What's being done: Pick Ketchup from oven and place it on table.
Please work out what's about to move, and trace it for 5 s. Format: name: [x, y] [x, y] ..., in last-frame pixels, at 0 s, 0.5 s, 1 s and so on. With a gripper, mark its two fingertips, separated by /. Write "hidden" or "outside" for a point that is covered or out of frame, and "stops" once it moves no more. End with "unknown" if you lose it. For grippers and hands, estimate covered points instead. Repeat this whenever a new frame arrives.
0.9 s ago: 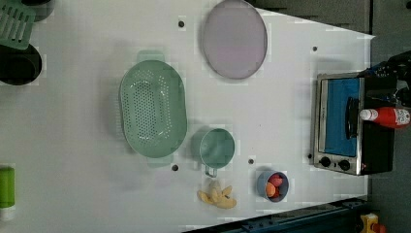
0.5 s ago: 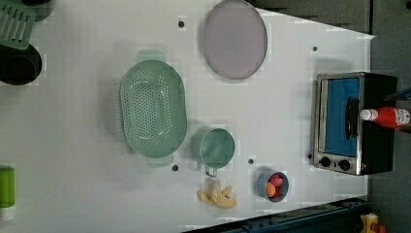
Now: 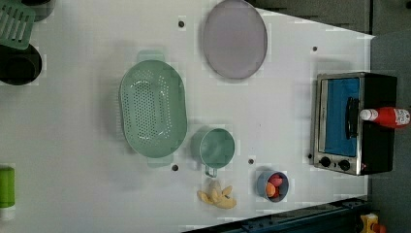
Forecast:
red ketchup bottle: [387, 117] [387, 117] [387, 117] [388, 118] [388, 118] [403, 94] [383, 74] [344, 86] [303, 102] [274, 114] [262, 111]
black robot gripper: outside outside outside [396, 107]/[395, 133] [396, 108]/[394, 133] outside [373, 58]/[381, 85] [344, 72]/[355, 97] [303, 89]/[315, 110] [275, 102]/[287, 121] [279, 93]/[292, 116]

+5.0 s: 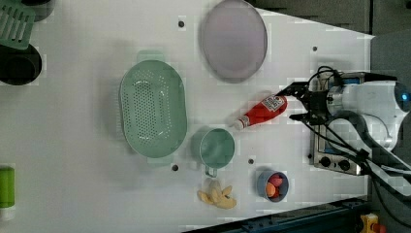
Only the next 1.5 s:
black robot gripper: [276, 95]/[289, 117] [310, 79]/[326, 104] outside [375, 57]/[389, 91]

